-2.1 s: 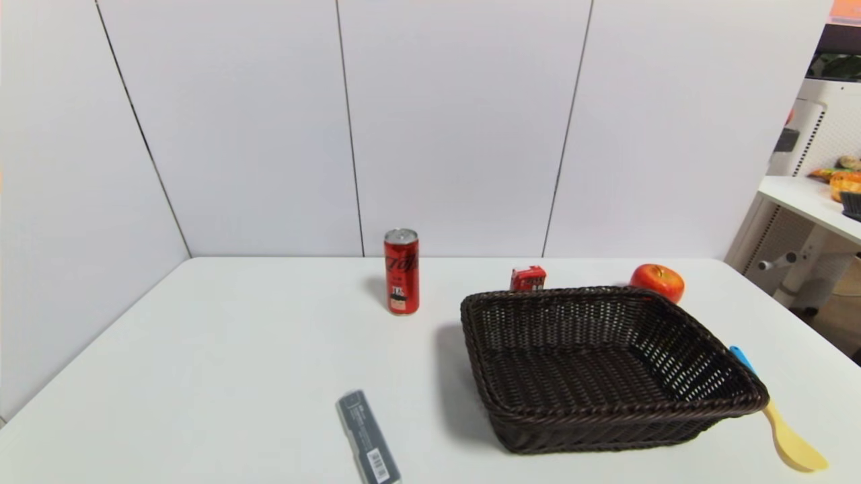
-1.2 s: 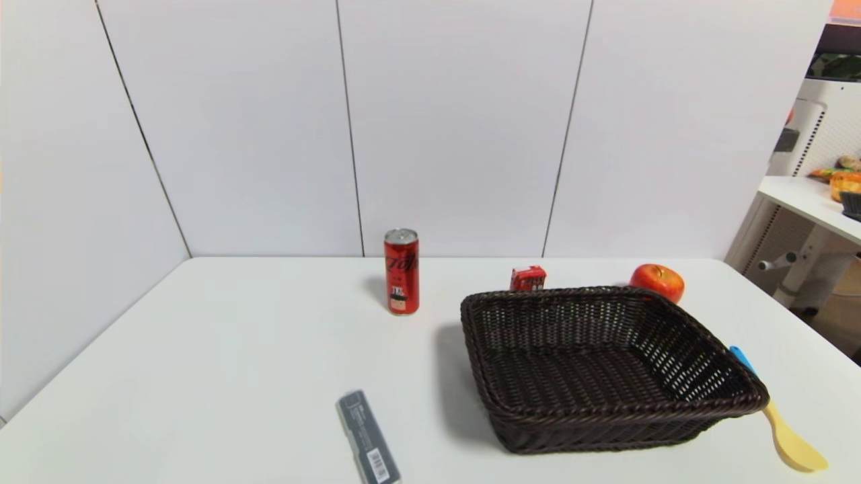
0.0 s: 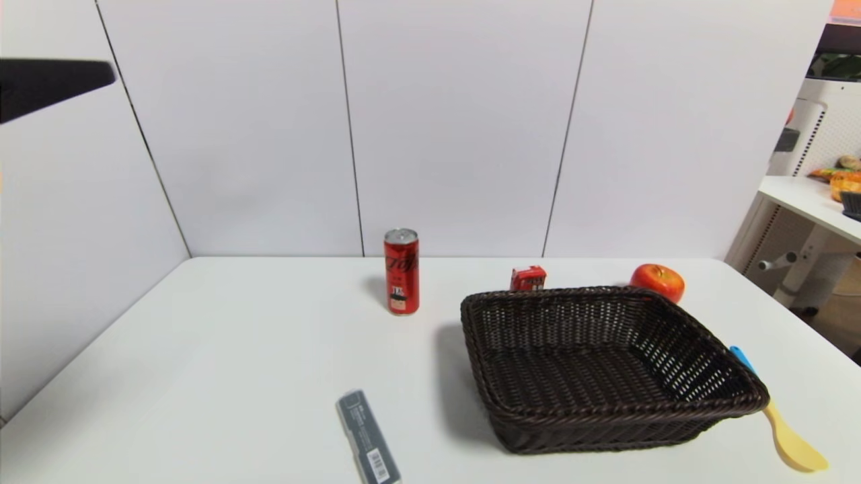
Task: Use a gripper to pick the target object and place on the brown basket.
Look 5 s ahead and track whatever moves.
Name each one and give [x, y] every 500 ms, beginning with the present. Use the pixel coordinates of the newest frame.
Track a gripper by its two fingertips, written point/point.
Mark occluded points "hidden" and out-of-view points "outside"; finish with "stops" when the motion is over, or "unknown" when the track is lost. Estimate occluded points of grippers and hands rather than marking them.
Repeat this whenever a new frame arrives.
red soda can: [402, 272] [402, 272] [402, 272] [402, 271] [403, 271] [404, 270] [404, 269] [402, 266] [396, 249] [422, 210] [511, 198]
robot's left gripper: [7, 56]/[85, 50] [288, 69]/[347, 73] [365, 152]/[412, 163] [377, 196]/[419, 210] [385, 220]/[425, 234] [389, 239]/[427, 253] [390, 247]/[427, 262] [395, 248]/[421, 258] [396, 245]/[418, 253] [407, 188]/[433, 197] [527, 159]/[565, 177]

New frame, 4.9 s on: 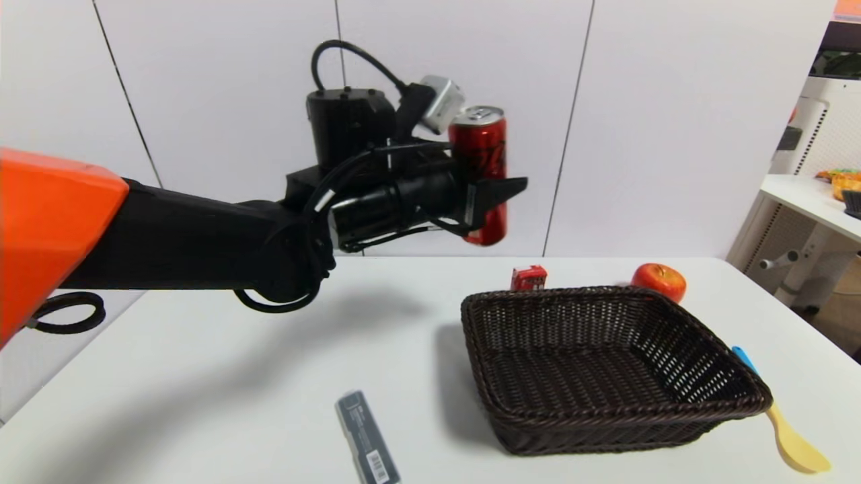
red soda can: [479, 176] [598, 259] [585, 342] [588, 356] stops
robot's left gripper: [486, 156]/[518, 171] [595, 229]/[639, 256] [588, 270]/[632, 305] [583, 267]/[637, 310] [555, 163]/[634, 198] [284, 66]/[355, 87] [106, 215]/[190, 237] [5, 428]/[90, 456] outside outside outside

